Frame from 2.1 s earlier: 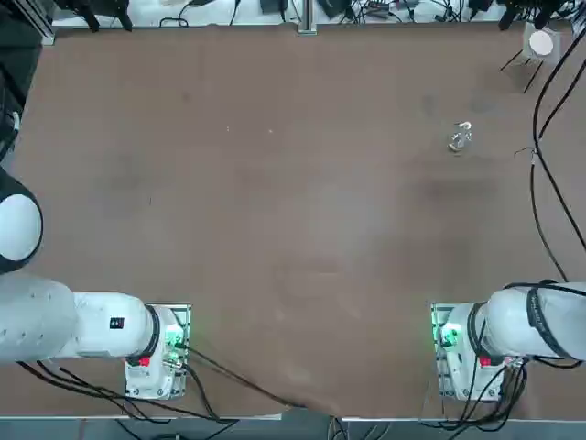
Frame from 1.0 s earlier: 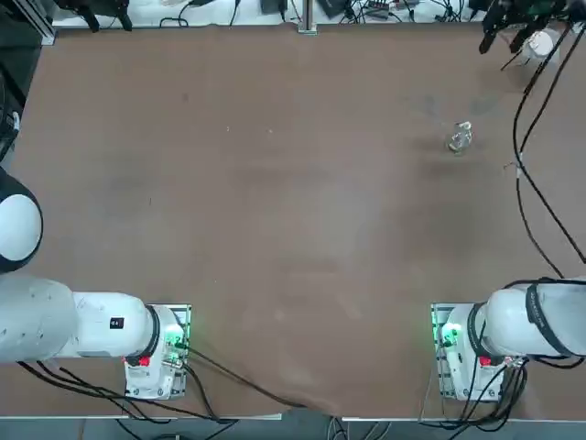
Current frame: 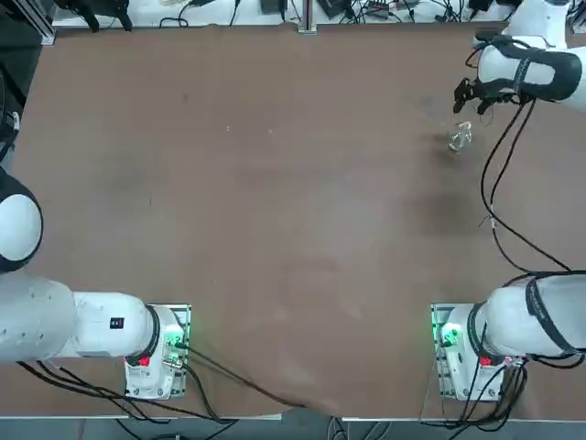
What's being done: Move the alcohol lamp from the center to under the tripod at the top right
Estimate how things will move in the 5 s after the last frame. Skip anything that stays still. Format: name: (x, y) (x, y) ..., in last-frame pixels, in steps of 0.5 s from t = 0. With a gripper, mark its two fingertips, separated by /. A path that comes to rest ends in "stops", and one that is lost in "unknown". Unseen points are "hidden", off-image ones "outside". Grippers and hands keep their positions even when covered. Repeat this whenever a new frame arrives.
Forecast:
clear glass alcohol lamp: (460, 137) (460, 137) (460, 137) (460, 137) (461, 137) (464, 135) (487, 116) (506, 99) (511, 90) stops
right gripper: (456, 113)/(481, 114) (453, 120)/(476, 123) (453, 126)/(473, 129) (456, 130)/(472, 132) (459, 130)/(472, 133) (462, 128)/(475, 130) (485, 109)/(498, 112) (504, 92)/(517, 97) (510, 83)/(522, 88) stops

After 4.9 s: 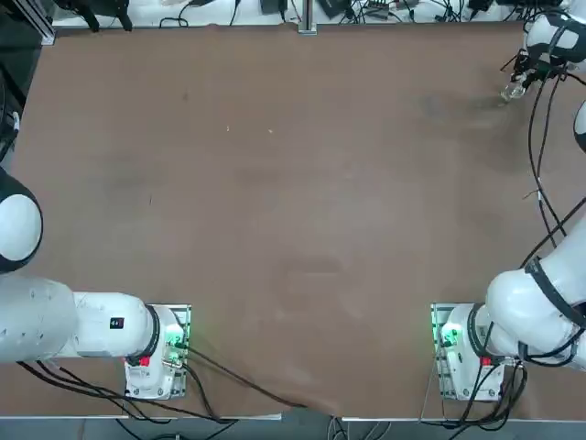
clear glass alcohol lamp: (515, 87) (515, 87) (515, 87) (515, 87) (515, 87) (515, 87) (515, 87) (515, 87) (515, 84) (516, 80) (520, 74)
right gripper: (513, 81)/(526, 87) (512, 79)/(529, 86) (512, 77)/(536, 85) (504, 90)/(526, 97) (501, 115)/(511, 118) (504, 111)/(511, 115) (507, 104)/(514, 108) (504, 100)/(510, 104) (503, 96)/(509, 99) (503, 91)/(508, 95) (506, 85)/(512, 89)

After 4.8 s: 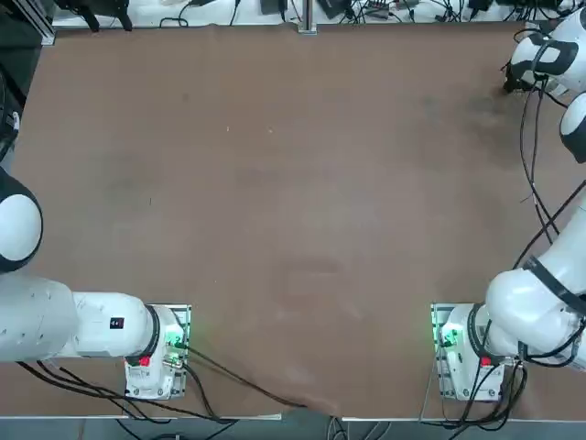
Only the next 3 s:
right gripper: (504, 87)/(509, 92) (509, 82)/(515, 87) (508, 82)/(513, 86) (501, 80)/(512, 89) (509, 56)/(532, 67) outside outside

